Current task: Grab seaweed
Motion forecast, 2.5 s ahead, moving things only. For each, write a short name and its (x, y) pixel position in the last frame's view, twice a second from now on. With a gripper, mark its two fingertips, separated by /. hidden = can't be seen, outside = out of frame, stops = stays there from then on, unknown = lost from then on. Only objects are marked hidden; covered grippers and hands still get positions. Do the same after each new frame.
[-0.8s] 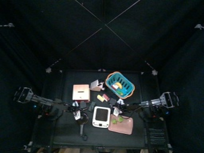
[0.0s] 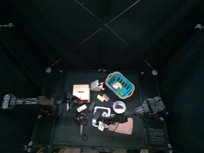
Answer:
robot's right gripper: (95, 127)/(96, 123) (87, 135)/(88, 129) (85, 138)/(86, 132) stops

